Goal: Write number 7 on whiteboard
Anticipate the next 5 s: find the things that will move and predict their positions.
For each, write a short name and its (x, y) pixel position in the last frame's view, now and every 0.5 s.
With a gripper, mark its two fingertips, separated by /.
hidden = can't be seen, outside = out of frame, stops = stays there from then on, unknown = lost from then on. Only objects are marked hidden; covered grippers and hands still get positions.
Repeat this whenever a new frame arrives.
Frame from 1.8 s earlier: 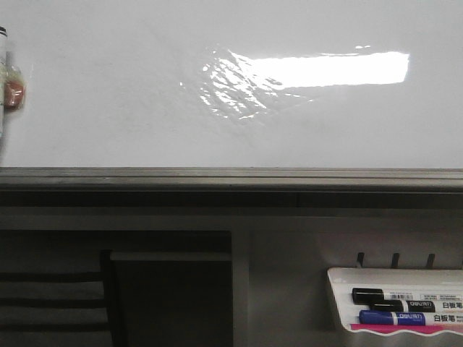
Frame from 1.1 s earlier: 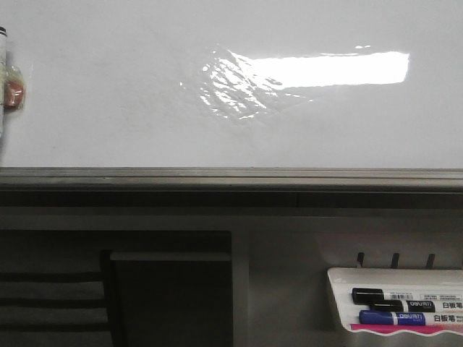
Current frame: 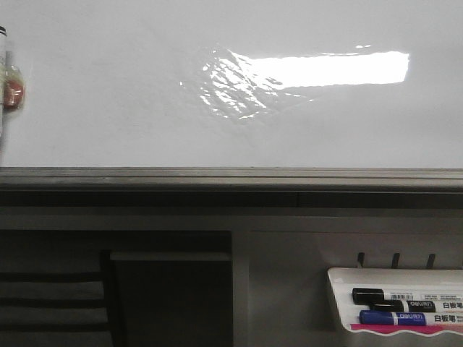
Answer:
white marker with taped red magnet: (2, 88) (2, 88) (2, 88) (2, 88) (2, 88) (2, 88) (2, 88) (2, 87) (18, 81) (87, 57) (148, 38)
left gripper: outside outside outside outside outside (10, 108)/(0, 112) (12, 109)/(0, 111) (13, 110)/(0, 110) (22, 107)/(12, 103) (80, 88)/(72, 71) (131, 73)/(125, 45)

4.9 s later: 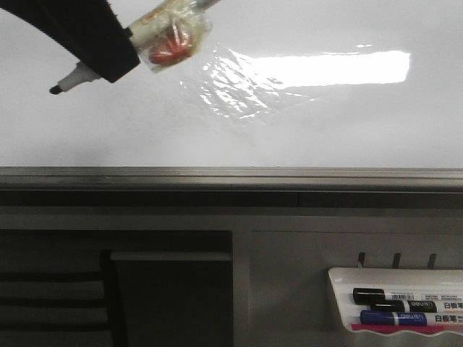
white marker with taped red magnet: (143, 38) (171, 38) (199, 38) (210, 38) (229, 37) (394, 41) (387, 47) (330, 54) (328, 56) (343, 76) (331, 96)
left gripper: (126, 72)/(120, 45) (150, 78)/(145, 45) (174, 84)/(171, 46) (183, 86)/(180, 47) (171, 83)/(170, 51) (45, 26)/(40, 10) outside outside outside outside outside
right gripper: outside outside (270, 26)/(279, 11) (269, 26)/(277, 12) (276, 32)/(283, 18) (422, 27)/(427, 21) (408, 35)/(416, 29) (345, 46)/(356, 39) (339, 50)/(352, 44) (355, 69)/(367, 63) (348, 90)/(359, 79)

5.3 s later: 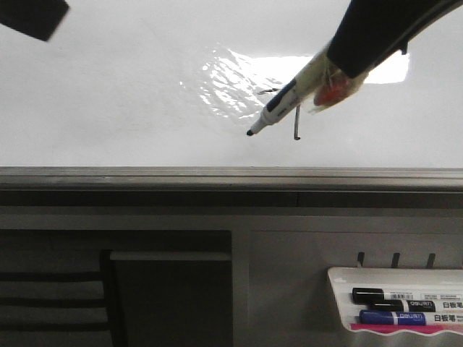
white marker with taped red magnet: (317, 72) (303, 65) (298, 55) (298, 57) (270, 51) (90, 53) hidden hidden hidden hidden hidden
left gripper: (57, 25)/(47, 0) (225, 119)/(210, 74) (288, 121)/(269, 74) (281, 118)/(269, 75) (258, 108)/(246, 69) (82, 96)/(69, 76) outside outside outside outside outside
right gripper: (340, 67)/(349, 49) (342, 57)/(348, 36) (339, 45)/(346, 26) (339, 46)/(346, 27) (405, 7)/(402, 0) outside outside outside outside outside outside

